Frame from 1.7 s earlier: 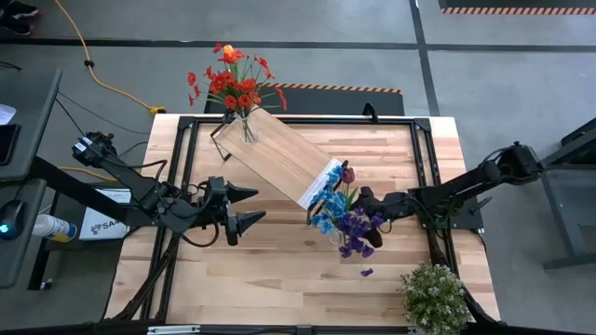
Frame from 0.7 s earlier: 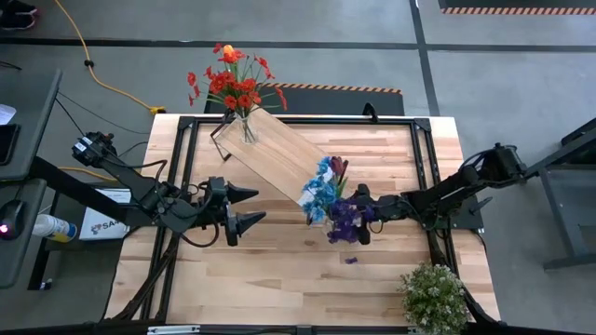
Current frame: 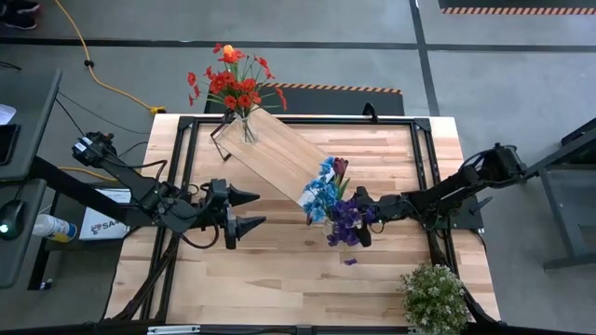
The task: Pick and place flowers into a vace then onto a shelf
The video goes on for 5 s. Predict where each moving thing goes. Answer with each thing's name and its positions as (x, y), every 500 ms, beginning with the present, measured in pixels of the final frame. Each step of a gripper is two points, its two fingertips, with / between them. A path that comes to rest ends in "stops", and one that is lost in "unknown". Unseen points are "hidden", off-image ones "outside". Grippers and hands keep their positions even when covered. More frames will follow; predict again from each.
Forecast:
glass vase with blue and purple flowers: (333, 206) (333, 206) (333, 204) (330, 204) (326, 203) (324, 203) (324, 203) (325, 198) (338, 197) (350, 196) (363, 191)
robot's right gripper: (334, 230)/(334, 209) (333, 227)/(334, 205) (333, 224)/(334, 203) (326, 230)/(326, 209) (320, 231)/(320, 209) (318, 229)/(319, 207) (318, 226)/(319, 209) (318, 223)/(319, 212) (320, 226)/(320, 217) (332, 228)/(332, 219) (347, 223)/(348, 213)

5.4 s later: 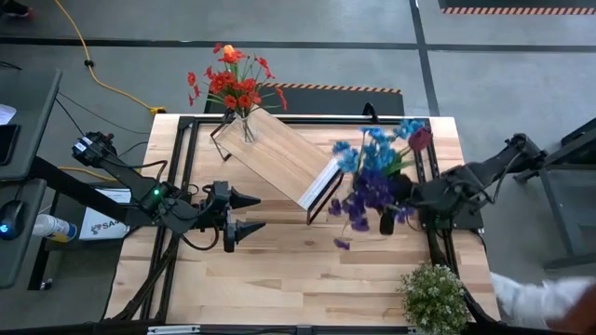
glass vase with blue and purple flowers: (374, 178) (359, 140) (318, 131) (299, 136) (298, 138) (296, 140) (296, 140) (299, 138) stops
robot's right gripper: (352, 197)/(354, 185) (342, 167)/(345, 156) (307, 161)/(309, 151) (298, 165)/(300, 156) (300, 166)/(302, 156) (298, 168)/(300, 158) (298, 168)/(301, 158) (300, 169)/(303, 159) (302, 171)/(305, 160) (302, 174)/(306, 160) (304, 176)/(308, 160)

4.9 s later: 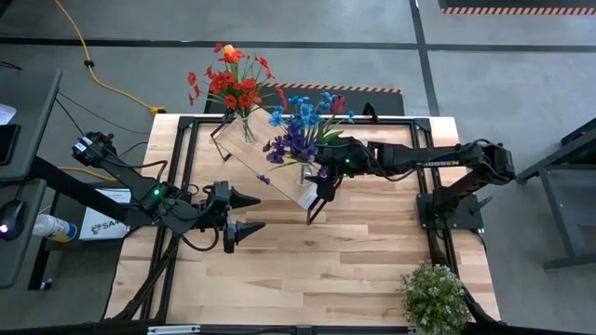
robot's left gripper: (261, 202)/(266, 226) (261, 202)/(265, 226) (261, 203)/(265, 227) (258, 206)/(261, 231) (246, 195)/(247, 219) (231, 192)/(230, 217) (221, 185)/(219, 207) (226, 191)/(221, 212) (231, 195)/(226, 215) (234, 197)/(229, 219) (235, 198)/(230, 221)
robot's right gripper: (304, 176)/(308, 160) (312, 174)/(316, 157) (327, 170)/(332, 154) (362, 163)/(366, 145) (406, 158)/(408, 141) (430, 168)/(428, 151) (440, 172)/(436, 156) (435, 177)/(431, 162) (412, 182)/(410, 167) (411, 187)/(408, 172) (410, 189)/(406, 173)

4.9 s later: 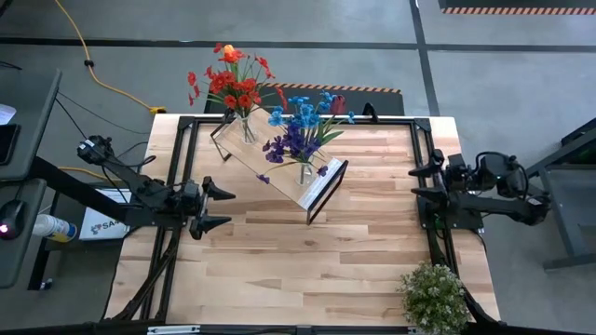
robot's left gripper: (235, 198)/(230, 221) (235, 197)/(230, 221) (235, 193)/(232, 216) (234, 190)/(233, 214) (235, 190)/(233, 216) (244, 181)/(242, 205) (228, 173)/(226, 197) (228, 178)/(225, 202) (228, 179)/(224, 203) (228, 176)/(227, 199) (228, 176)/(227, 199)
robot's right gripper: (412, 189)/(408, 173) (394, 189)/(391, 175) (384, 192)/(381, 177) (382, 195)/(379, 180) (385, 197)/(380, 181) (386, 200)/(380, 184) (388, 197)/(382, 181) (394, 194)/(388, 177) (387, 198)/(381, 182) (379, 190)/(377, 174) (380, 191)/(376, 177)

